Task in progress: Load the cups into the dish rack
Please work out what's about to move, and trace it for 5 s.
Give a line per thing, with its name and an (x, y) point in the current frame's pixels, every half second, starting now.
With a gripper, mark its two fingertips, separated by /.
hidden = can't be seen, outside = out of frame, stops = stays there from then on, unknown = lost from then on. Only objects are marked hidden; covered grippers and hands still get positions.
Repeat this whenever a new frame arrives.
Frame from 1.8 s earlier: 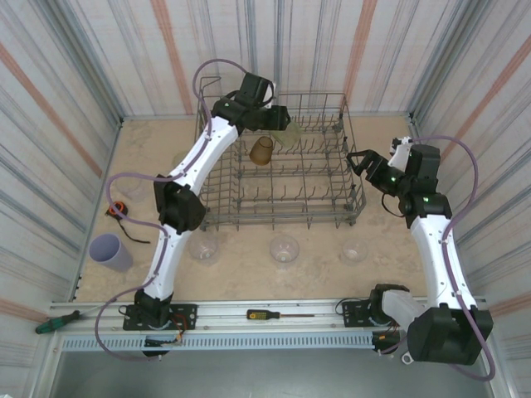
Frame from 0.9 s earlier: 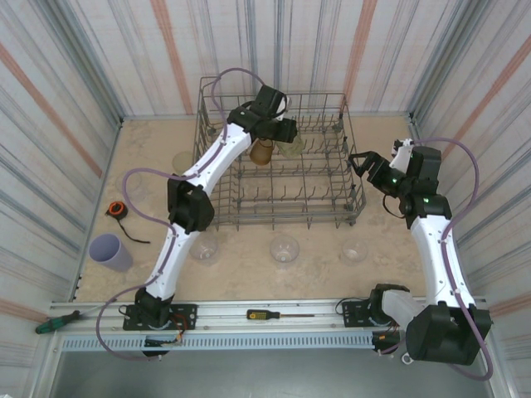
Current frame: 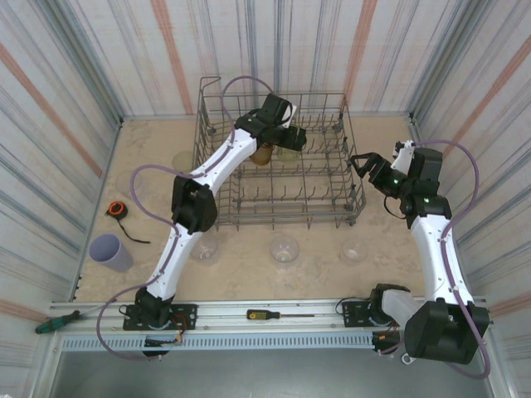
robot's left gripper: (279, 136)/(304, 141) (281, 127)/(306, 132) (274, 118)/(301, 123) (259, 116)/(288, 121) (235, 126)/(266, 130) (199, 125)/(231, 122) (158, 134)/(187, 122) (154, 150)/(177, 137) (161, 162)/(181, 150) (170, 168)/(181, 161) (172, 170)/(173, 169)
robot's right gripper: (352, 158)/(370, 172) (352, 158)/(370, 172) (352, 158)/(370, 171) (353, 159)/(370, 173) (348, 162)/(365, 176) (348, 164)/(365, 177) (348, 165)/(365, 179) (349, 166)/(366, 180) stops

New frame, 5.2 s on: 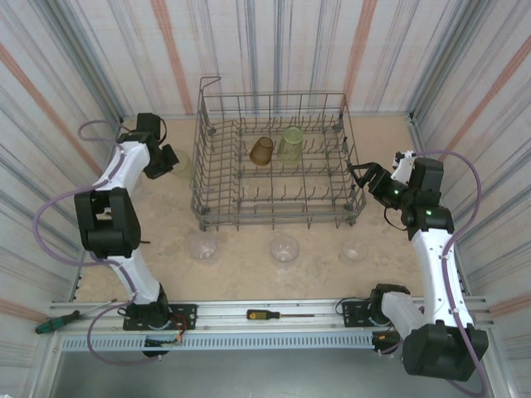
pale green frosted cup: (184, 167) (179, 161) (177, 145) (174, 134) (171, 125) (175, 113) (194, 109) (230, 111) (255, 117) (269, 122) (276, 123)
robot's left gripper: (168, 169)/(169, 169) (165, 167)/(165, 167) (166, 152)/(167, 151) (168, 144)/(168, 144) (158, 134)/(158, 133) (163, 121)/(164, 121) (182, 117)/(182, 117) (217, 117)/(217, 117) (244, 125)/(244, 125) (254, 127)/(255, 127) (263, 129)/(263, 129)
robot's right gripper: (351, 169)/(369, 183) (350, 169)/(368, 183) (350, 168)/(366, 183) (343, 165)/(358, 180) (330, 164)/(346, 179) (324, 160)/(340, 174) (318, 158)/(333, 172) (311, 151)/(323, 163) (305, 145)/(314, 155) (301, 129)/(307, 139) (298, 118)/(302, 129)

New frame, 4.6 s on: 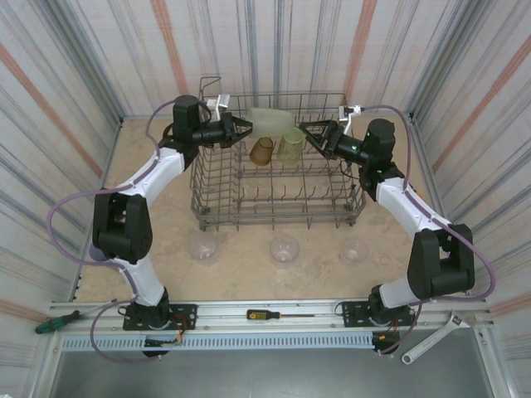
pale green frosted cup: (271, 123) (277, 123) (283, 123) (286, 124) (286, 124) (287, 125) (292, 128) (299, 134) (312, 136) (326, 135) (325, 136)
robot's left gripper: (256, 128)/(257, 127) (263, 129)/(263, 129) (268, 128)/(269, 127) (271, 126)/(271, 126) (267, 131)/(270, 127) (252, 129)/(260, 120) (235, 132)/(248, 120) (229, 136)/(243, 126) (227, 142)/(242, 133) (223, 146)/(240, 138) (213, 148)/(229, 139)
robot's right gripper: (301, 126)/(306, 136) (296, 117)/(300, 128) (289, 114)/(291, 126) (287, 112)/(286, 123) (288, 114)/(287, 124) (291, 114)/(292, 123) (293, 120)/(299, 127) (301, 126)/(313, 133) (317, 127)/(334, 135) (329, 122)/(349, 130) (322, 125)/(343, 130)

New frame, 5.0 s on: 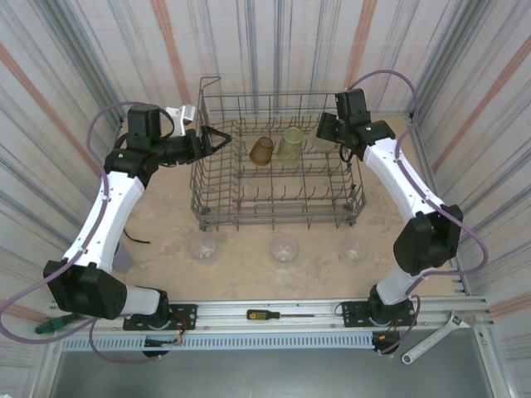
pale green frosted cup: (324, 137) (323, 138) (321, 139) (320, 141) (318, 145) (317, 146) (318, 146) stops
robot's left gripper: (212, 148)/(229, 139) (210, 149)/(227, 140) (205, 151)/(222, 141) (203, 151)/(220, 142) (203, 152)/(220, 142) (202, 151)/(219, 141) (201, 149)/(218, 139) (198, 150)/(215, 141) (197, 157)/(214, 147) (190, 163)/(210, 153) (169, 167)/(195, 156)
robot's right gripper: (321, 125)/(343, 130) (316, 125)/(337, 129) (317, 129)/(338, 131) (315, 132)/(335, 134) (314, 136)/(334, 138) (310, 135)/(330, 137) (308, 136)/(333, 139) (313, 128)/(341, 133) (316, 129)/(345, 136) (318, 141)/(346, 150) (319, 151)/(347, 157)

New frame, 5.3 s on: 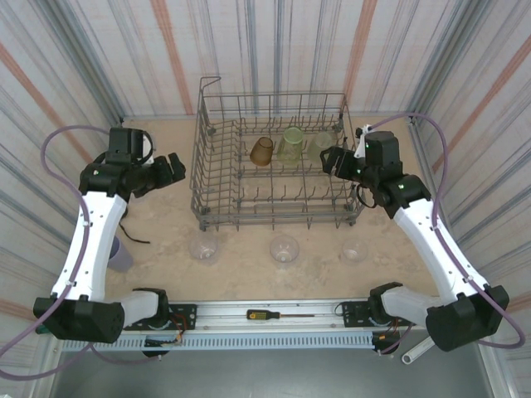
lavender plastic cup: (111, 253) (111, 253) (111, 253) (111, 253) (111, 253) (111, 253) (102, 251) (102, 244) (109, 228) (122, 207) (138, 185)
robot's left gripper: (154, 182)/(183, 169) (122, 218)/(151, 197) (117, 244)/(143, 220) (112, 249)/(134, 227) (110, 249)/(130, 230) (106, 244)/(123, 228) (111, 242)/(112, 241) (112, 235)/(113, 234) (117, 219)/(118, 218) (128, 199)/(129, 198) (134, 174)/(134, 173)
robot's right gripper: (322, 155)/(350, 161) (313, 159)/(340, 165) (307, 151)/(333, 156) (310, 149)/(335, 154) (307, 155)/(330, 161) (313, 151)/(336, 157) (317, 148)/(340, 155) (318, 145)/(340, 152) (301, 155)/(323, 161) (291, 161)/(314, 167) (278, 158)/(302, 164)

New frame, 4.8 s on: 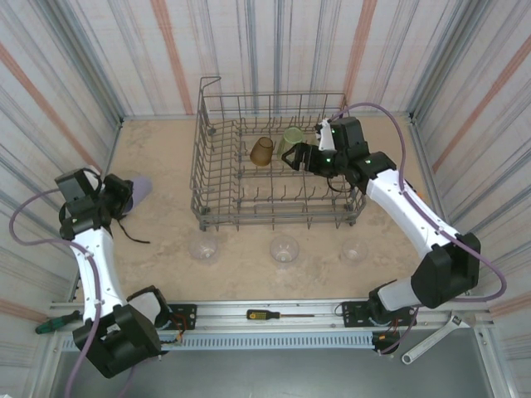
lavender plastic cup: (131, 194) (147, 171) (158, 150) (170, 132) (202, 125) (234, 130) (247, 132) (260, 134) (269, 135) (275, 138) (278, 139)
robot's left gripper: (131, 184)/(131, 183) (143, 163)/(143, 162) (152, 145)/(152, 144) (162, 125)/(162, 125) (197, 119)/(197, 118) (231, 126)/(231, 126) (241, 128)/(241, 128) (254, 131)/(254, 131) (261, 131)/(261, 131) (265, 133)/(265, 132) (266, 134)/(266, 133)
robot's right gripper: (283, 158)/(307, 164) (274, 154)/(298, 160) (273, 152)/(297, 158) (273, 153)/(296, 159) (278, 154)/(301, 161) (285, 153)/(302, 164) (284, 146)/(296, 156) (285, 138)/(294, 145) (287, 136)/(295, 143) (287, 135)/(293, 144) (286, 132)/(291, 141)

